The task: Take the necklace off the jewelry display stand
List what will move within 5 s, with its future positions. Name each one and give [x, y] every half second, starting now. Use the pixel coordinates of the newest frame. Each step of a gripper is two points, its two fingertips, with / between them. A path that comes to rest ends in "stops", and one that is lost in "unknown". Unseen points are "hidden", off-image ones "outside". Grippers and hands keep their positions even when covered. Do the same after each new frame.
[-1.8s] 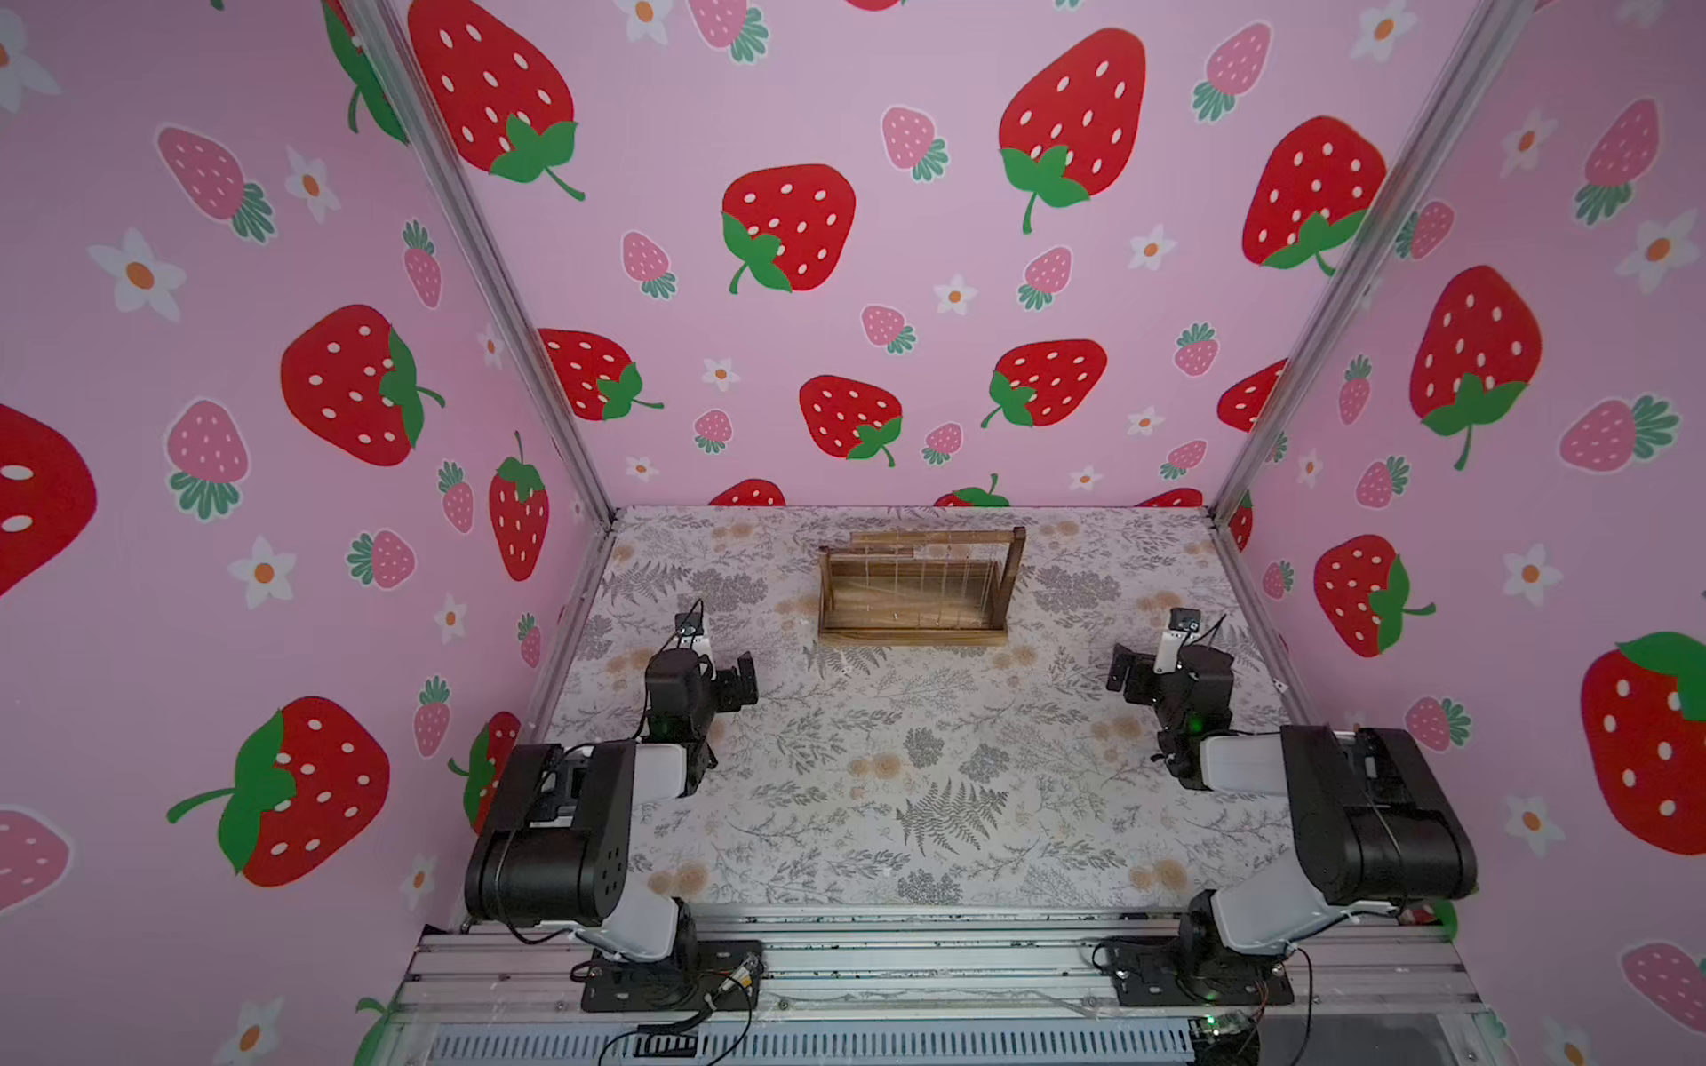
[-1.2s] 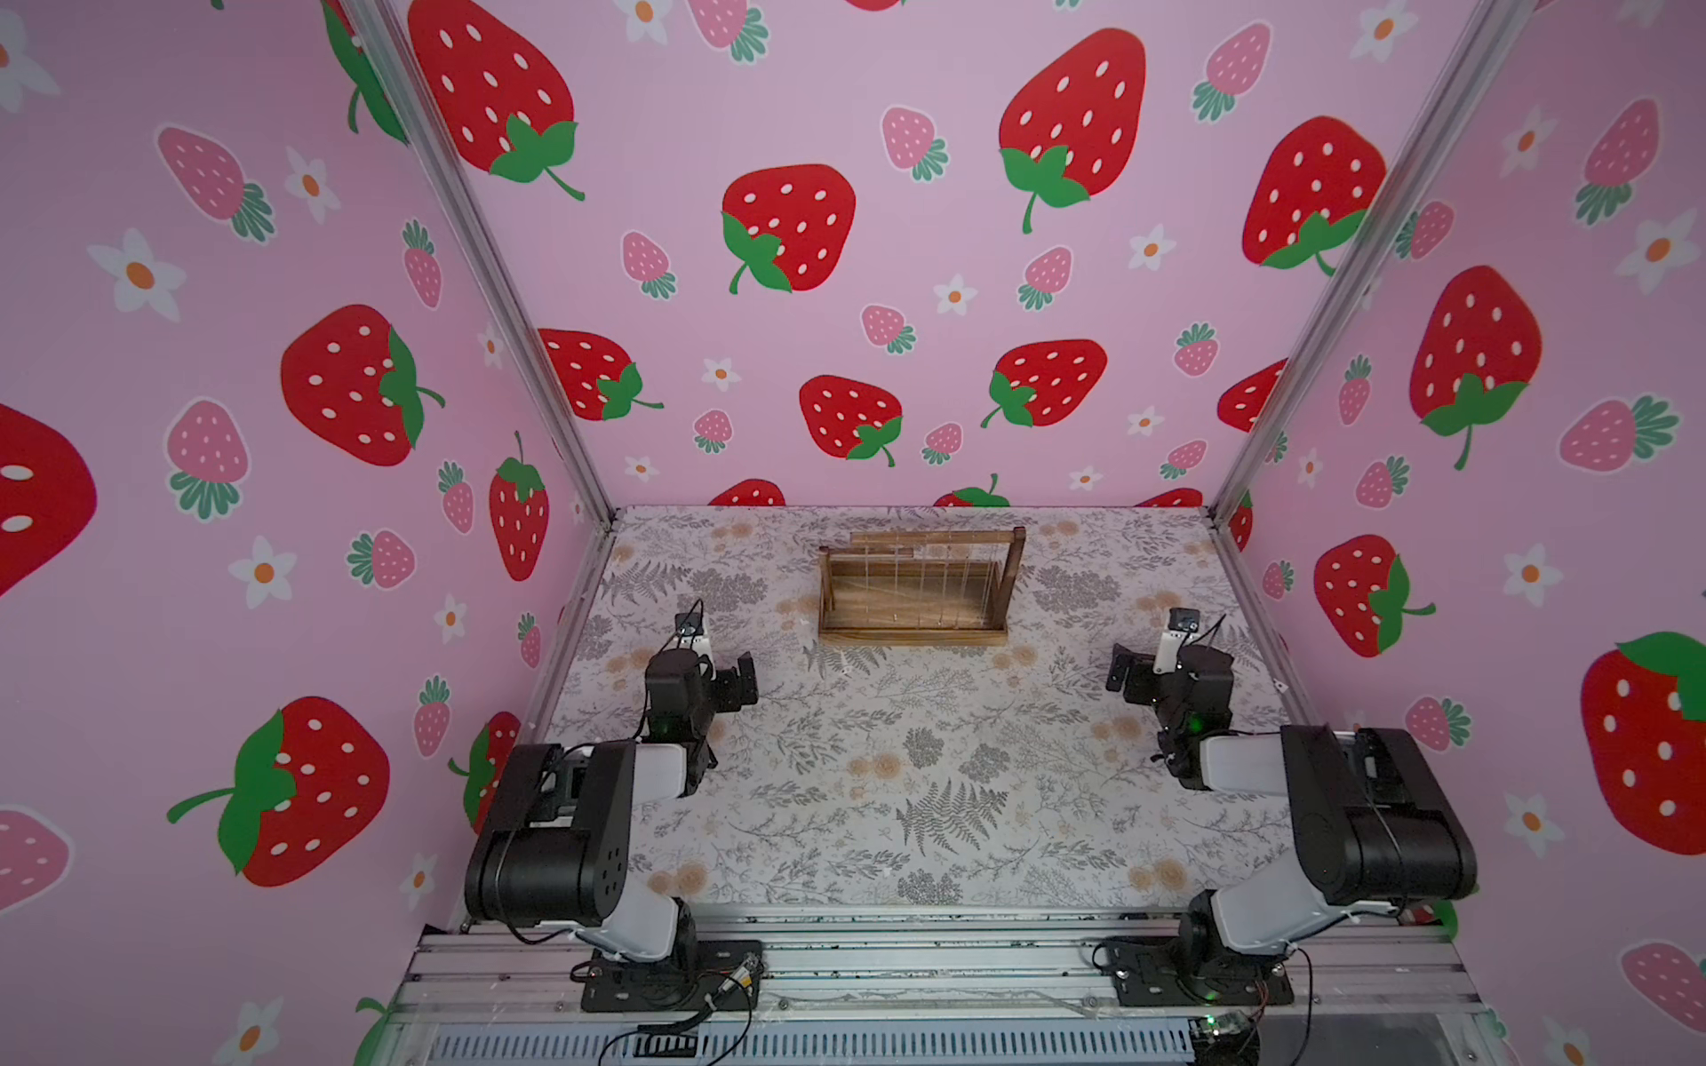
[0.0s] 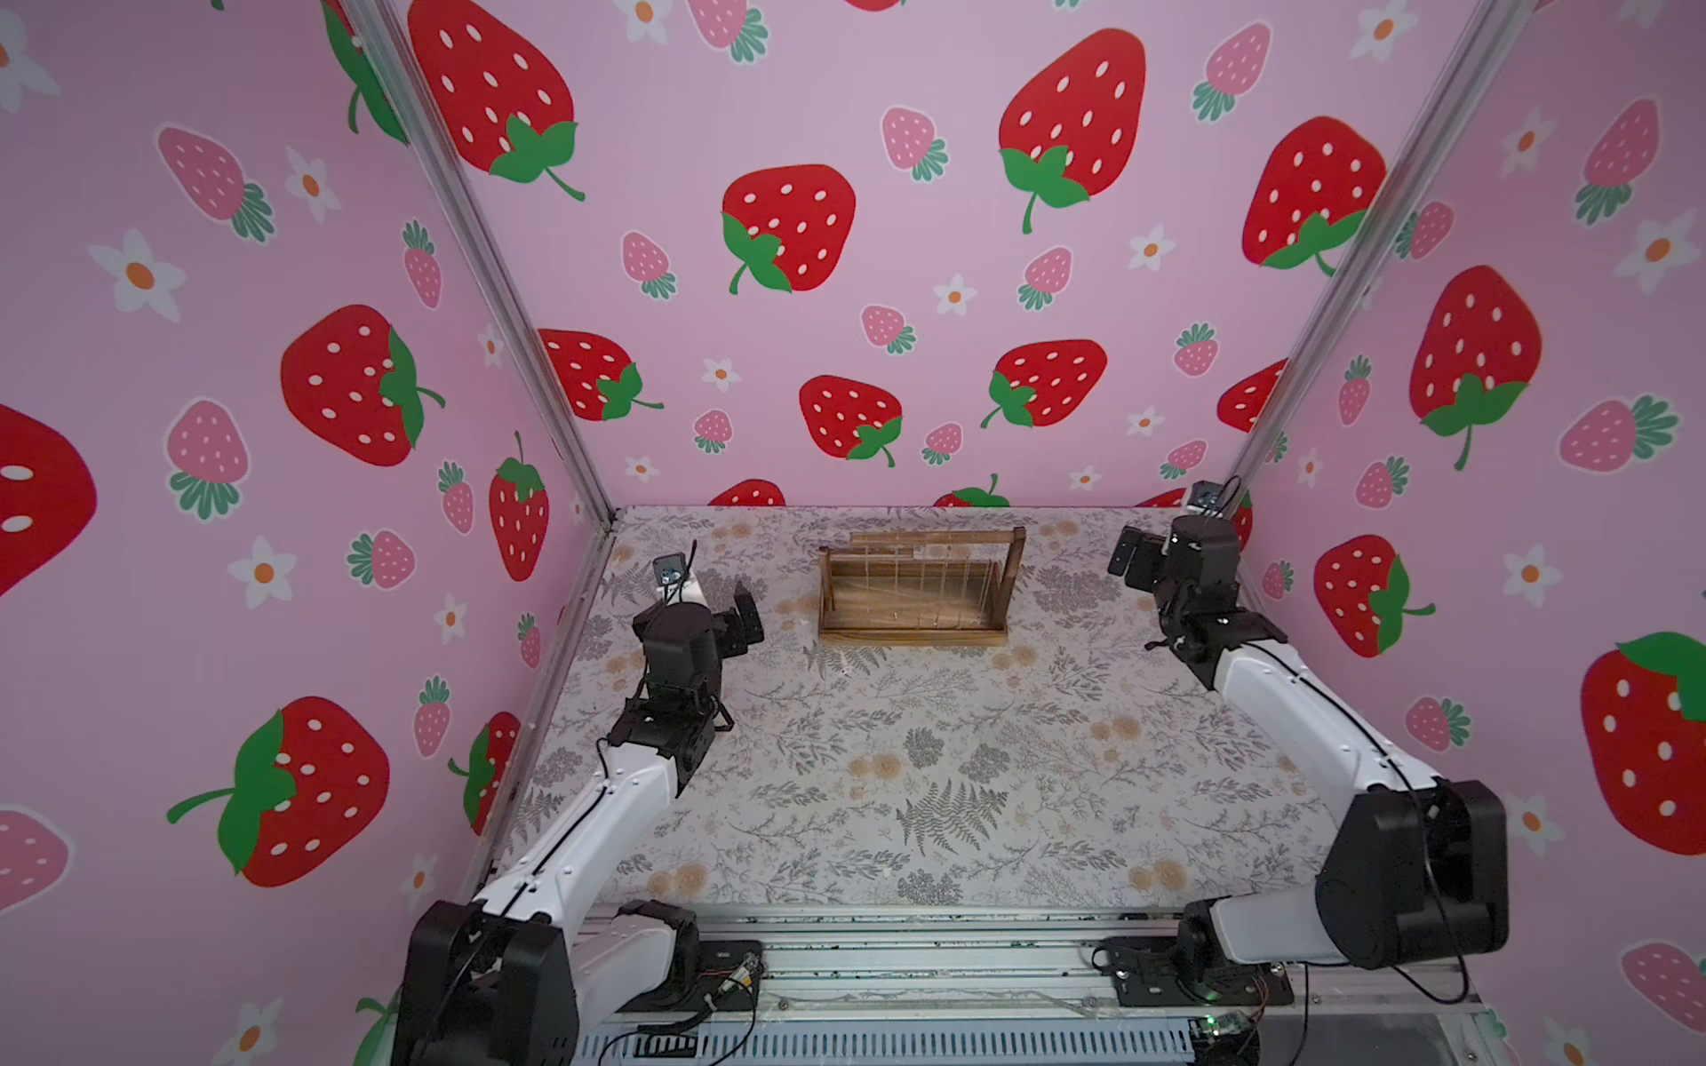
robot's left gripper: [668, 602]/[737, 586] [751, 619]/[805, 609] [807, 630]/[807, 630] [820, 643]/[820, 643] [825, 641]/[825, 641] [829, 630]/[829, 630] [844, 635]/[853, 633] [846, 587]/[871, 589] [844, 559]/[867, 561] [844, 575]/[867, 577] [845, 608]/[864, 609]
robot's right gripper: [1133, 533]/[1202, 552] [1106, 597]/[1161, 622] [1067, 565]/[1067, 565] [1026, 558]/[1026, 558] [997, 577]/[998, 577] [998, 590]/[998, 590] [1054, 614]/[1057, 615] [1047, 680]/[1061, 685] stops

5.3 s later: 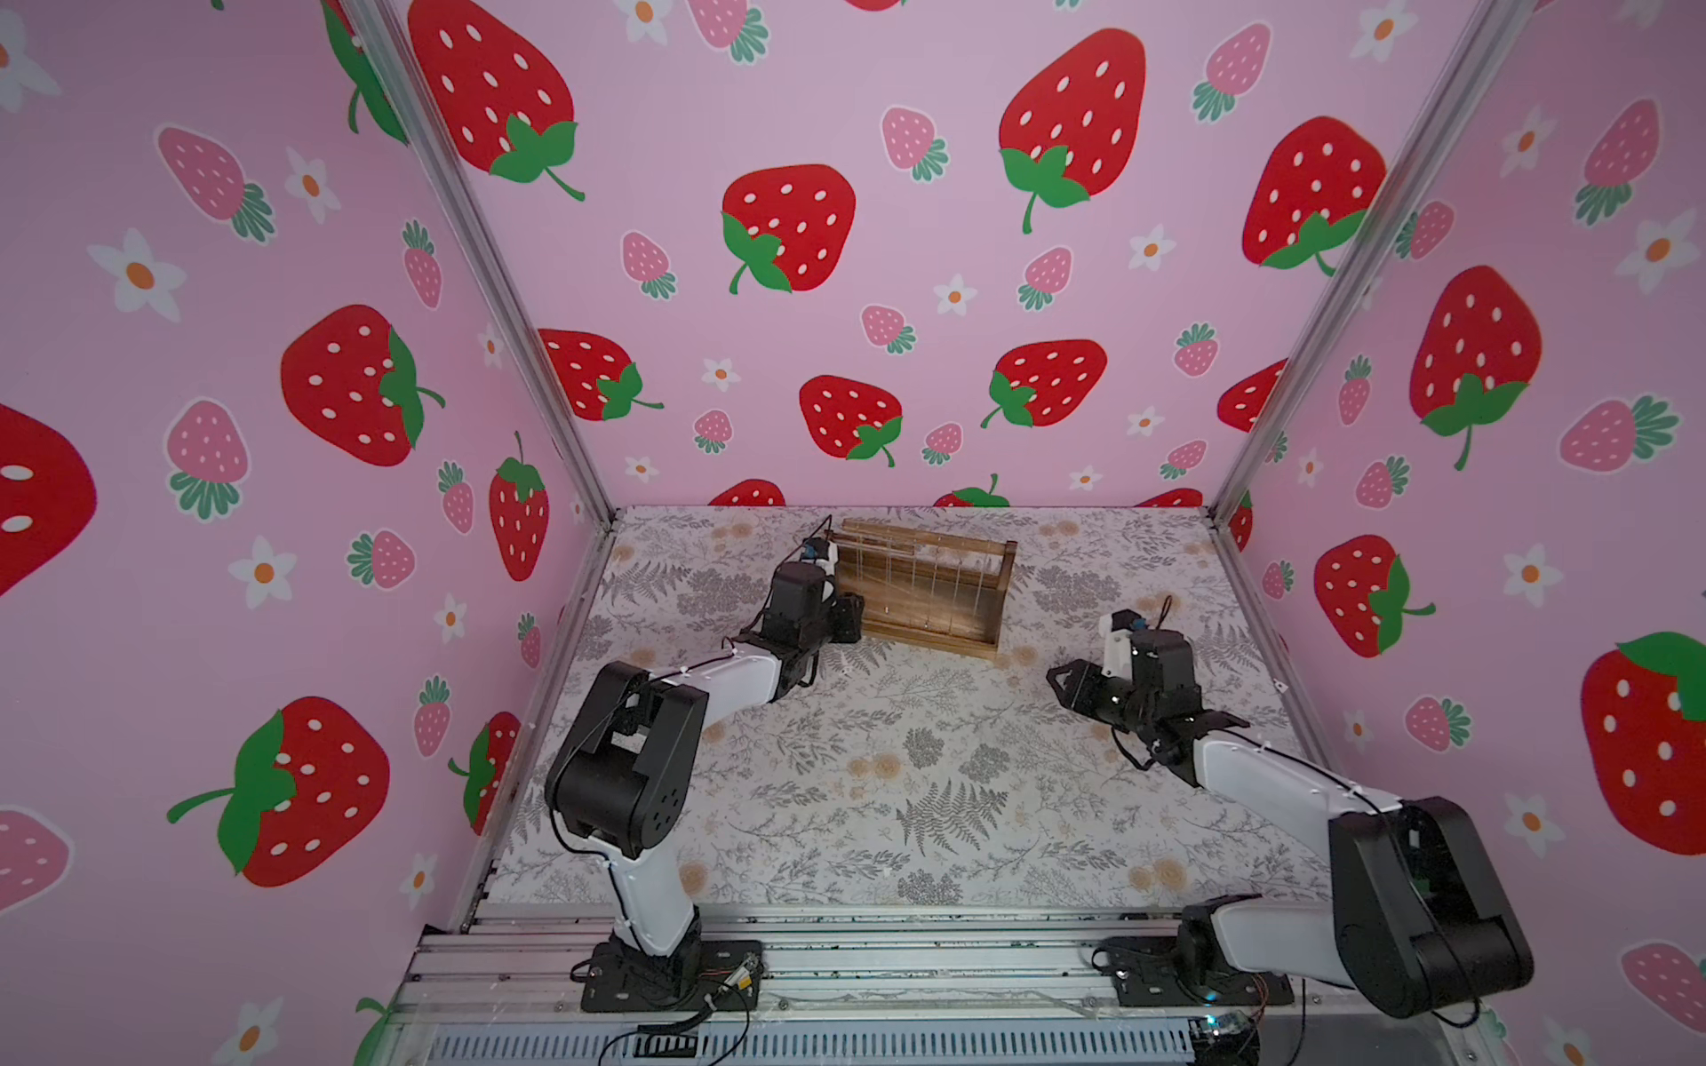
robot's left gripper: [843, 600]/[863, 600] [842, 565]/[864, 566] [848, 552]/[855, 553] [854, 564]/[855, 564] [869, 590]/[871, 590] [862, 615]/[863, 615] [855, 617]/[859, 617] [839, 603]/[858, 605] [852, 541]/[868, 542] [858, 540]/[873, 541] [867, 539]/[870, 539]

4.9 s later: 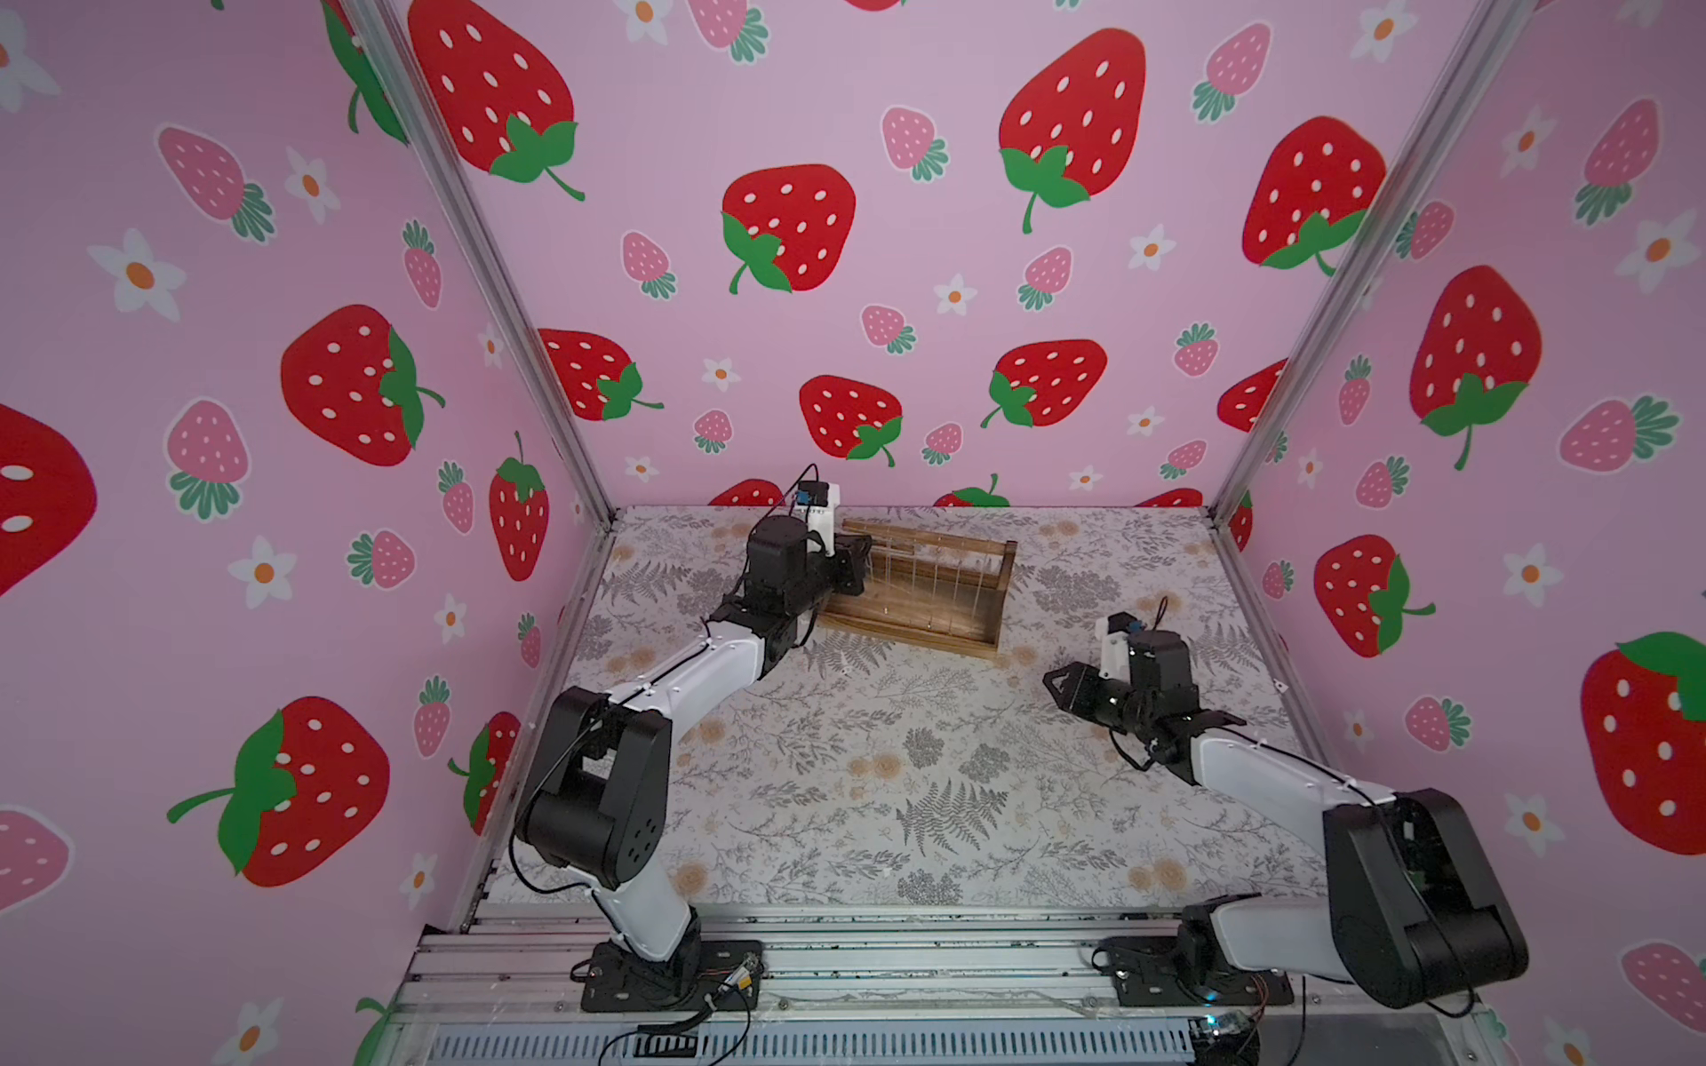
thin chain necklace: [866, 565] [861, 565] [834, 560] [843, 616] [864, 672] [888, 705] [888, 709] [887, 716] [897, 739] [958, 758] [1021, 792]
robot's left gripper: [865, 539]/[871, 540] [862, 547]/[862, 547] [822, 524]/[822, 524] [819, 571]/[819, 571] [873, 663]/[873, 663] [892, 690]/[892, 690] [892, 692]/[892, 692] [891, 692]/[891, 692] [866, 664]/[884, 665] [830, 648]/[854, 652] [835, 658]/[859, 660]
robot's right gripper: [1043, 677]/[1058, 683] [1043, 677]/[1058, 683] [1043, 677]/[1058, 683] [999, 668]/[1015, 667] [887, 706]/[893, 682] [874, 732]/[879, 709] [877, 725]/[880, 709] [881, 714]/[882, 714] [886, 723]/[886, 723] [955, 748]/[956, 748] [1036, 781]/[1036, 781]

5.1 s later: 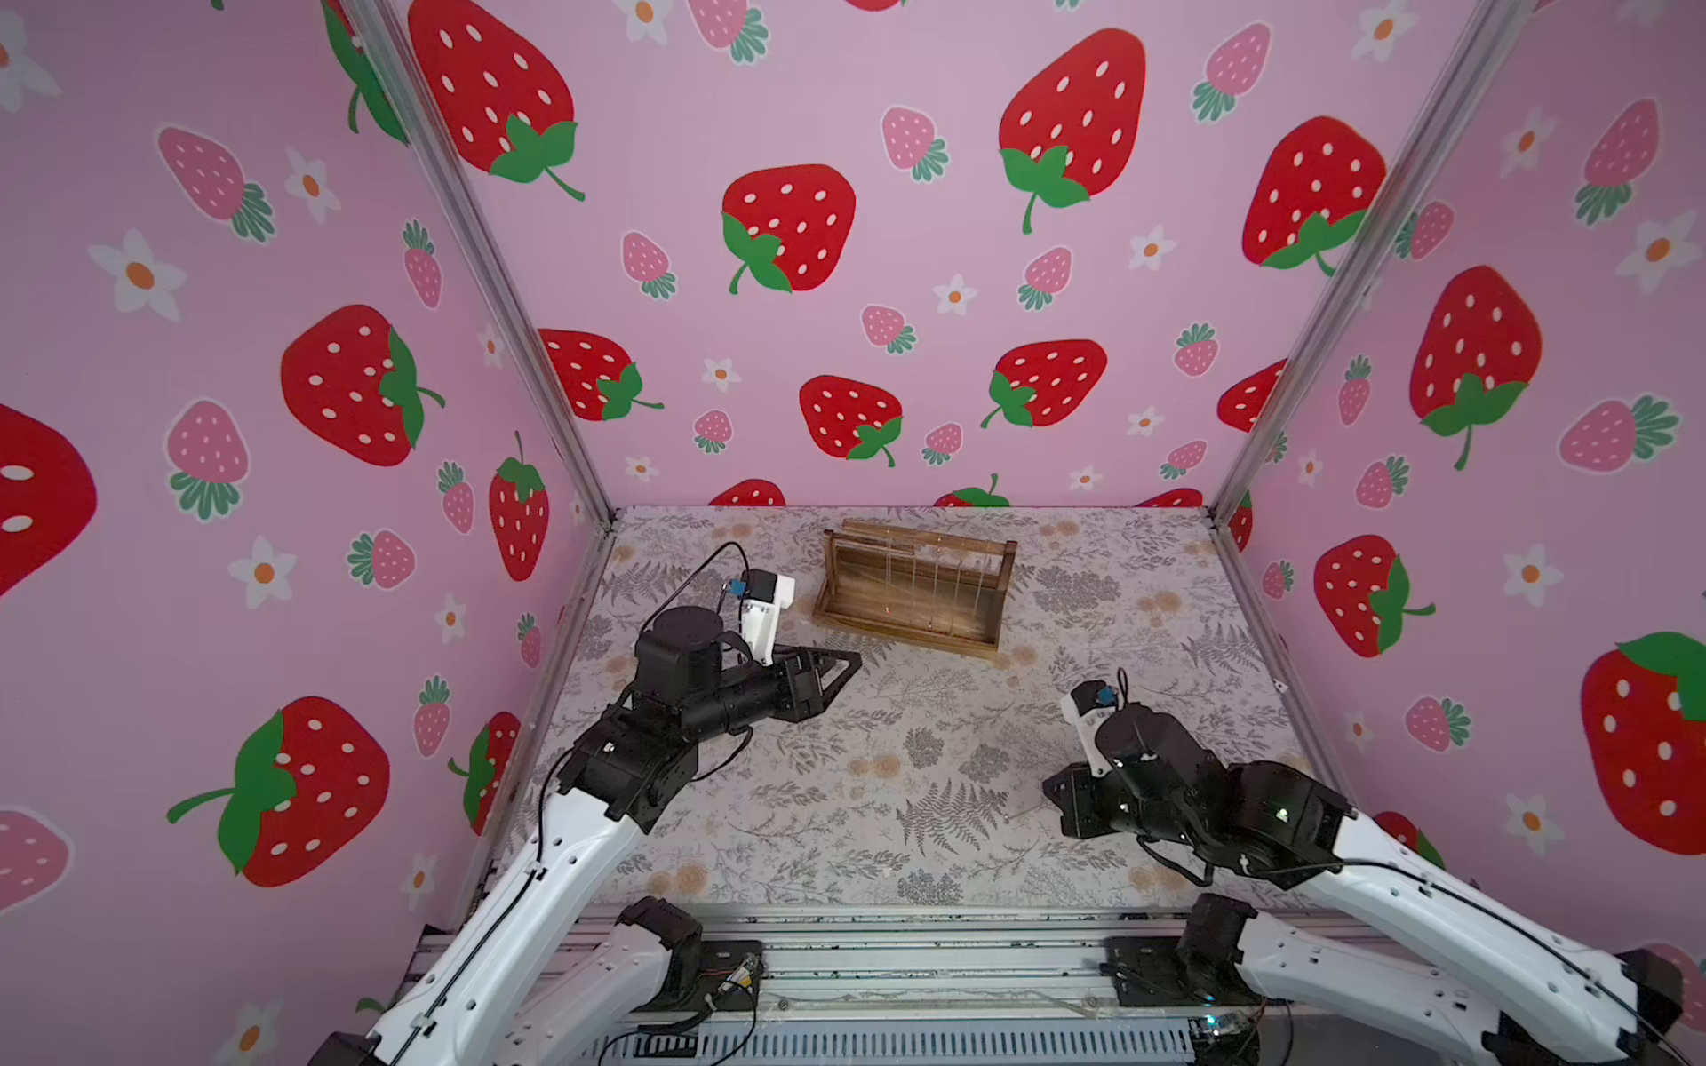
thin chain necklace: [1034, 799] [1059, 820] [1082, 835] [1094, 836] [1082, 826] [1074, 811] stops
robot's left gripper: [836, 657]/[859, 659] [844, 655]/[866, 656] [849, 655]/[871, 656] [856, 658]/[877, 660] [854, 660]/[876, 662] [855, 665]/[877, 668] [855, 667]/[877, 669] [857, 668]/[879, 671] [858, 669]/[880, 672] [861, 671]/[883, 674] [879, 629]/[899, 628]
robot's right gripper: [1045, 787]/[1045, 787] [1088, 796]/[1088, 796] [1116, 806]/[1116, 806] [1129, 806]/[1130, 806] [1099, 770]/[1099, 771] [1067, 747]/[1067, 747] [1060, 742]/[1061, 742] [1063, 738]/[1063, 738] [1065, 733]/[1065, 733] [1060, 729]/[1070, 732] [1078, 670]/[1092, 673]

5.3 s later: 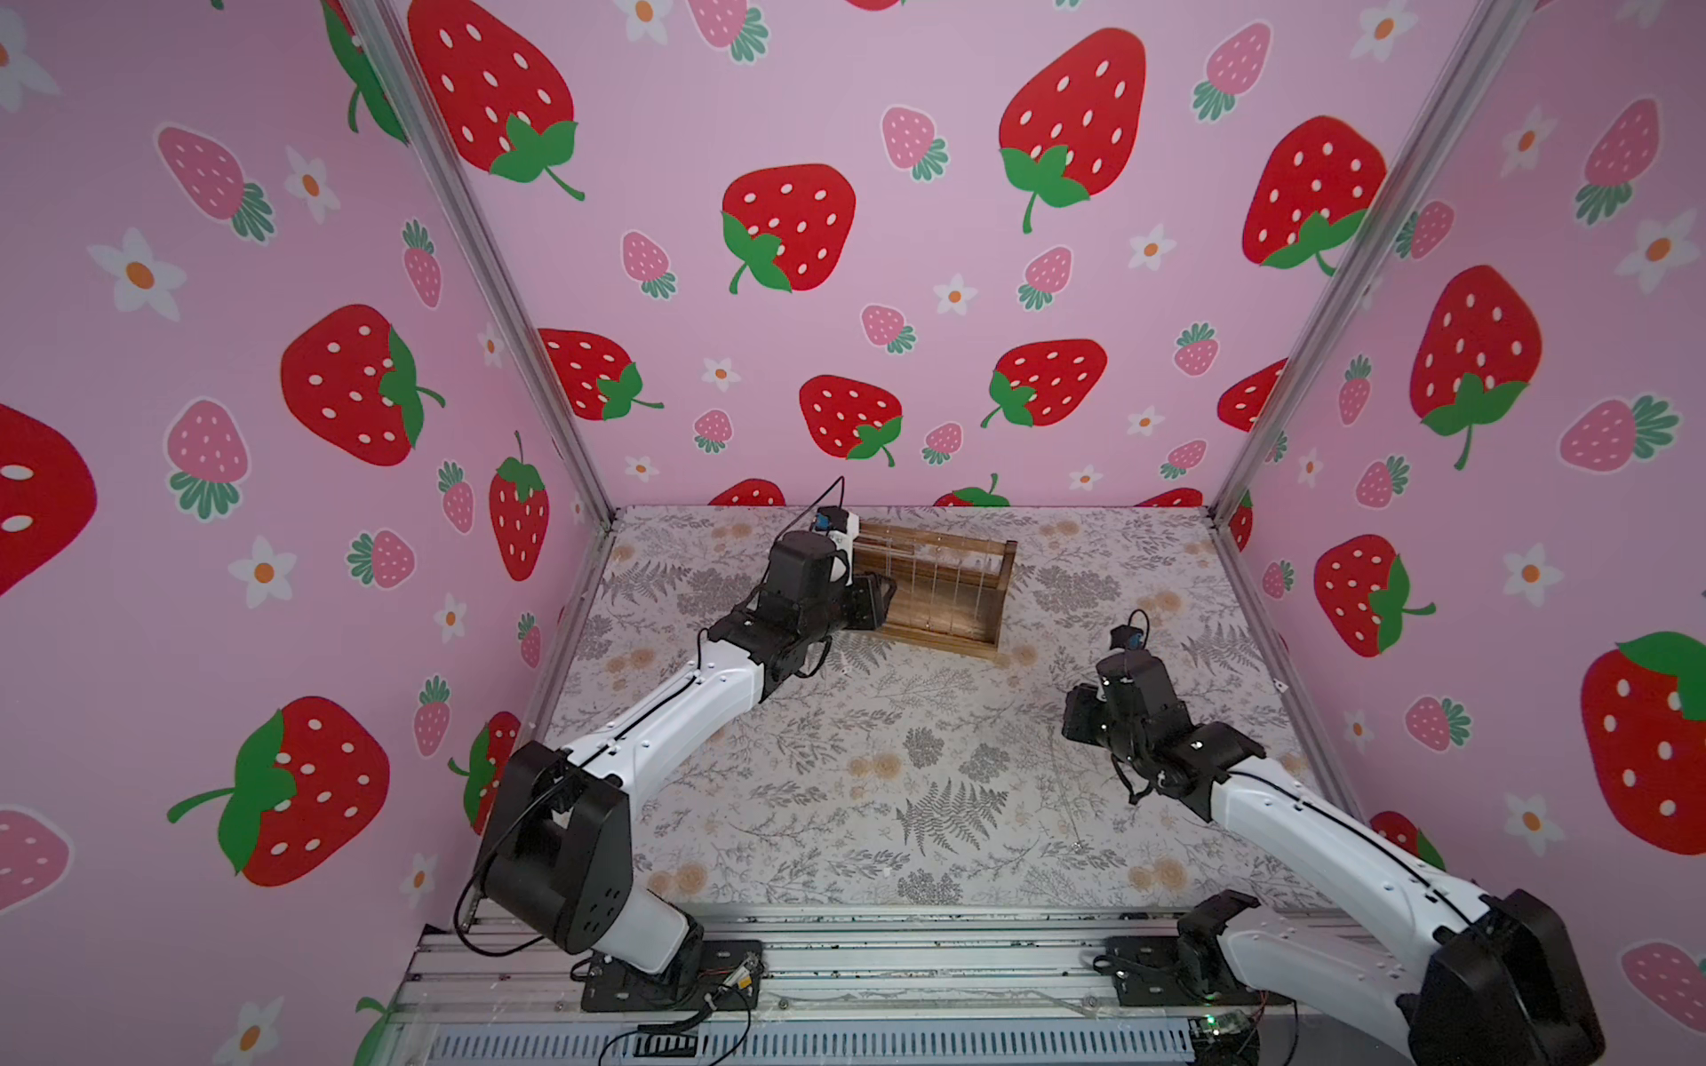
robot's left gripper: [872, 584]/[896, 584] [882, 548]/[902, 549] [893, 543]/[894, 543] [889, 555]/[889, 555] [887, 580]/[887, 580] [884, 598]/[884, 598] [876, 595]/[894, 597] [873, 563]/[886, 564] [882, 556]/[892, 557] [888, 555]/[889, 555] [851, 533]/[851, 533]

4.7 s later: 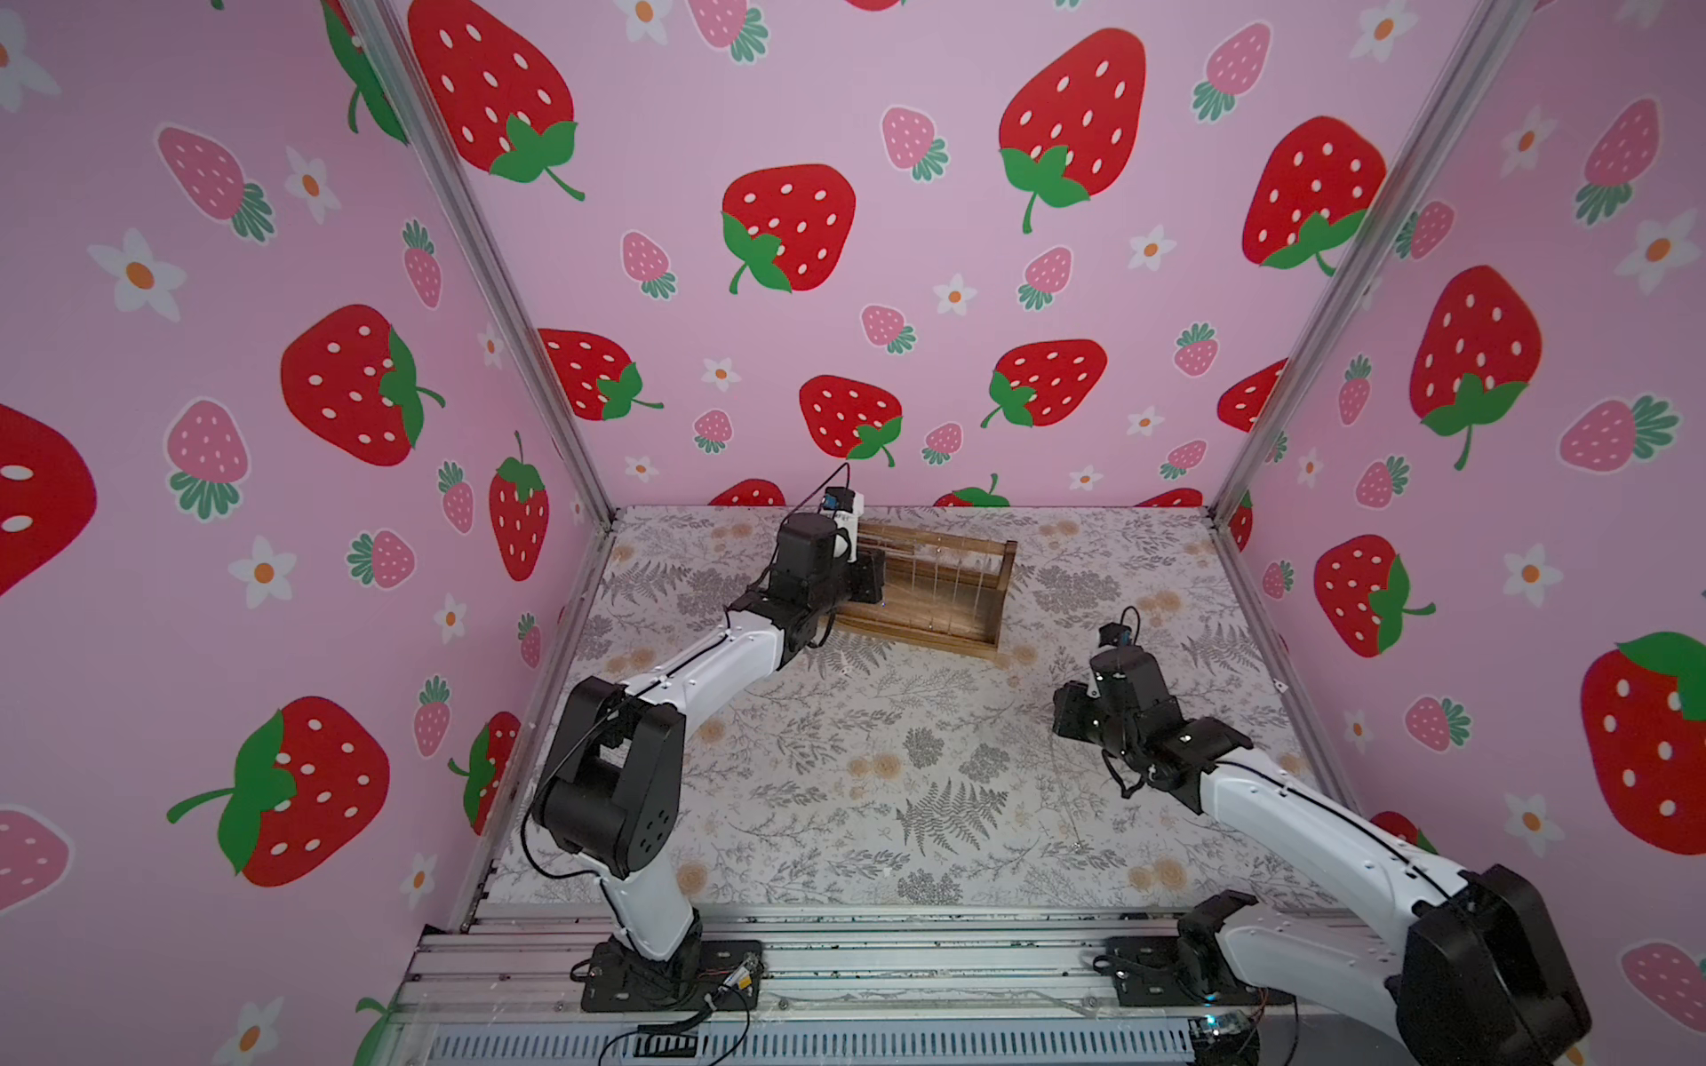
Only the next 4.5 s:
thin chain necklace: [882, 570] [856, 562] [847, 618] [861, 696] [896, 751] [908, 761] [914, 768] stops
robot's left gripper: [883, 555]/[883, 556] [832, 536]/[832, 536] [816, 585]/[816, 585] [868, 681]/[868, 681] [899, 733]/[899, 733] [911, 744]/[911, 744] [920, 752]/[920, 752] stops
robot's right gripper: [1068, 699]/[1081, 701] [1066, 699]/[1080, 702] [1042, 697]/[1058, 700] [941, 731]/[952, 724] [913, 789]/[916, 768] [908, 774]/[911, 752] [908, 771]/[911, 758] [920, 764]/[926, 745] stops

